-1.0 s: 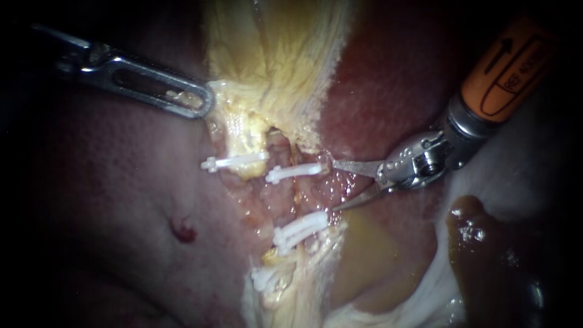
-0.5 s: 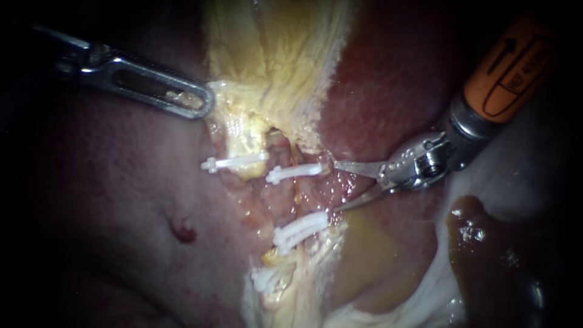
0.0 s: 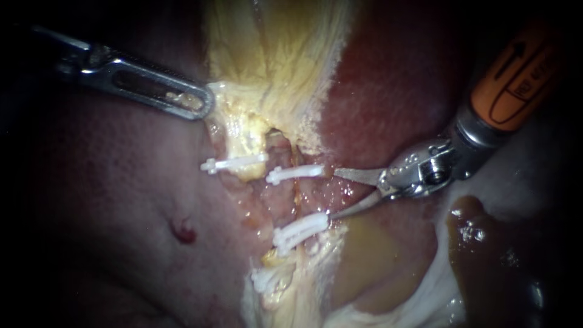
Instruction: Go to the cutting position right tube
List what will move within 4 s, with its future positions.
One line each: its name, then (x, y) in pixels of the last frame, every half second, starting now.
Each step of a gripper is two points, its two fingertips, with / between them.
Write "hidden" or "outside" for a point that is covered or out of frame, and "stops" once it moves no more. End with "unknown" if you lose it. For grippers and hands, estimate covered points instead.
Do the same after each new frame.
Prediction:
pair of white surgical clips: (301, 231) (301, 231) (301, 233) (300, 235) (297, 237) (295, 238) (292, 240) (291, 242) (294, 246)
right gripper: (333, 171)/(329, 217) (313, 182)/(312, 228) (303, 184)/(298, 227) (286, 190)/(282, 233) (266, 197)/(278, 241) (255, 198)/(266, 242) (245, 200)/(254, 243) (238, 203)/(252, 246) (238, 206)/(254, 252)

